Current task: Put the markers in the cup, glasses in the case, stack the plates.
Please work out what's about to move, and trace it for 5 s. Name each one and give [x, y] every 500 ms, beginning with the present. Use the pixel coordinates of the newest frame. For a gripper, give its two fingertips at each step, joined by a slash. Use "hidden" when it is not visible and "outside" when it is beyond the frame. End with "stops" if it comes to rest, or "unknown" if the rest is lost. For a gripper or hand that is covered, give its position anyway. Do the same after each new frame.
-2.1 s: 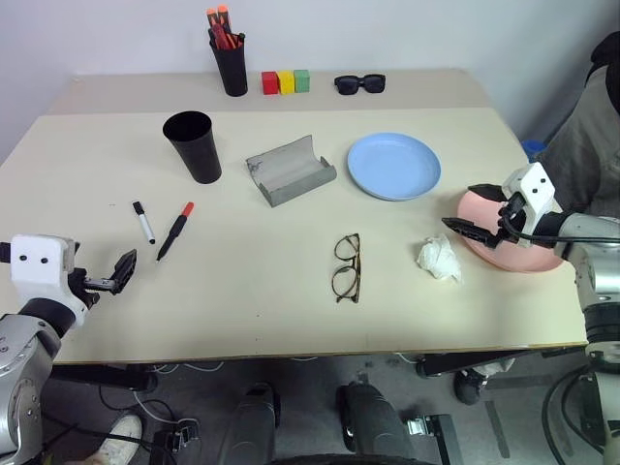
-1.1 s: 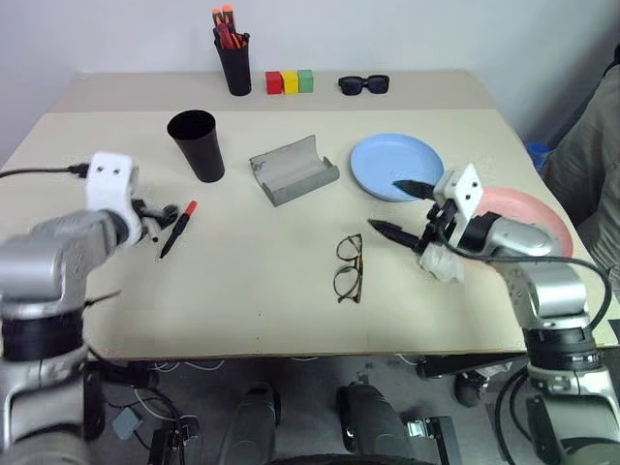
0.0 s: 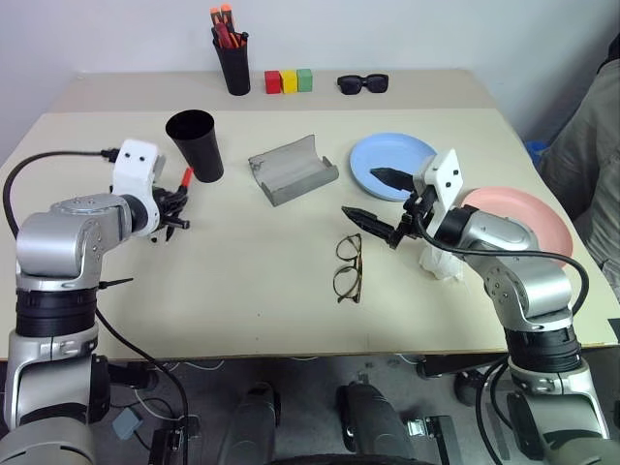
black marker with red cap: [178, 204] [159, 50] [158, 66] [164, 75] [166, 88] hidden [197, 152] [197, 152] [197, 152] [197, 152] hidden
white marker with black cap: [144, 222] hidden hidden [144, 222] [144, 222] [144, 222] [144, 222] hidden hidden [164, 56] [177, 80]
left gripper: [185, 197]/[177, 194] [163, 41]/[154, 39] [159, 50]/[150, 50] [165, 62]/[156, 63] [167, 76]/[158, 78] [172, 78]/[143, 88] [145, 168]/[114, 176] [144, 206]/[126, 209] [130, 151]/[122, 154] [172, 71]/[164, 72] [190, 86]/[180, 90]
right gripper: [341, 207]/[369, 171] [315, 180]/[345, 137] [290, 197]/[319, 152] [286, 201]/[313, 157] [285, 201]/[312, 158] [284, 202]/[311, 159] [305, 209]/[329, 163] [330, 237]/[346, 189] [328, 232]/[346, 185] [318, 213]/[341, 169] [319, 210]/[343, 166]

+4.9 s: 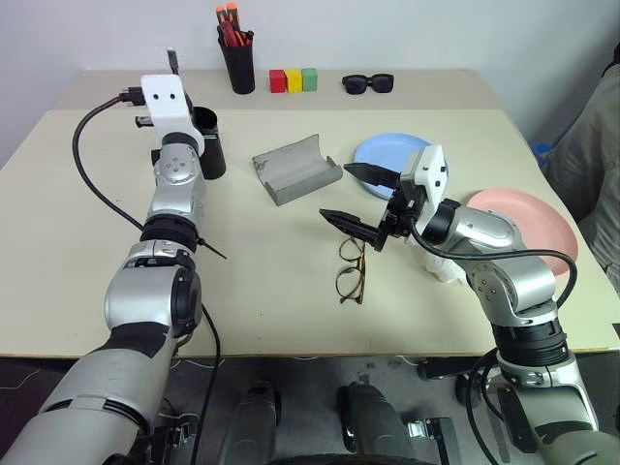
white marker with black cap: [177, 80] hidden [201, 142] stops
gray glasses case: [291, 171] [291, 171] [291, 171] [286, 171] [278, 178] [269, 213] [268, 248] [265, 249] stops
tortoiseshell glasses: [348, 268] [348, 268] [348, 268] [348, 268] [348, 268] [348, 268] [348, 267] [351, 262] [354, 256] [296, 227] [273, 245]
left gripper: [184, 89]/[175, 91] [213, 75]/[196, 85] [290, 163]/[268, 169] [304, 195]/[285, 192] [288, 199]/[280, 195] [264, 238]/[257, 231] [257, 276]/[254, 265] [244, 291]/[236, 275] [230, 306]/[219, 286] [210, 295]/[195, 279] [205, 295]/[189, 279]
right gripper: [319, 210]/[343, 166] [319, 211]/[344, 166] [355, 235]/[374, 188] [377, 253]/[393, 207] [377, 257]/[393, 212] [364, 263]/[379, 223] [355, 266]/[374, 243] [356, 260]/[368, 245] [356, 253]/[361, 248] [297, 225]/[299, 220] [275, 243]/[275, 235]

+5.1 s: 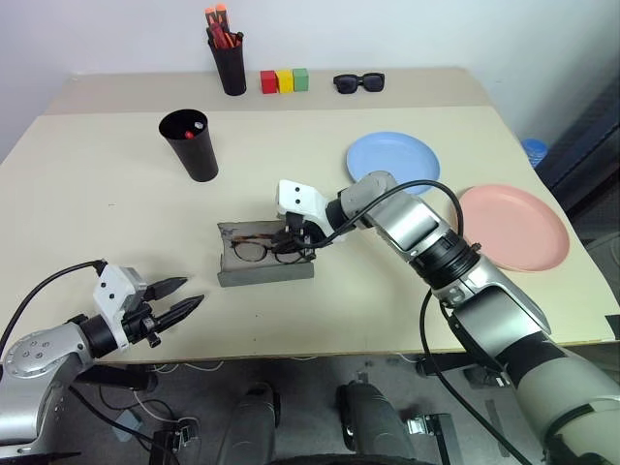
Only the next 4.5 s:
gray glasses case: [265, 253] [265, 253] [265, 253] [265, 262] [265, 267] stops
blue plate: [393, 166] [393, 166] [393, 166] [393, 166] [400, 159] [443, 152] [513, 225] stops
crumpled white tissue: hidden hidden hidden [439, 259] [439, 259] [439, 259] [444, 256] [468, 245] [493, 233] [501, 225]
left gripper: [204, 295]/[188, 279] [235, 261]/[223, 250] [274, 219]/[269, 215] [270, 229]/[267, 226] [265, 242]/[262, 238] [301, 259]/[298, 255] [352, 268]/[349, 264] [334, 265]/[331, 262] [316, 263]/[313, 259] [297, 255]/[294, 251]
right gripper: [270, 247]/[270, 238] [300, 257]/[305, 228] [338, 258]/[349, 225] [366, 227]/[373, 211] [390, 192]/[388, 199] [430, 188]/[428, 197] [498, 236]/[493, 252] [500, 234]/[500, 241] [501, 232]/[506, 230] [493, 229]/[513, 213]

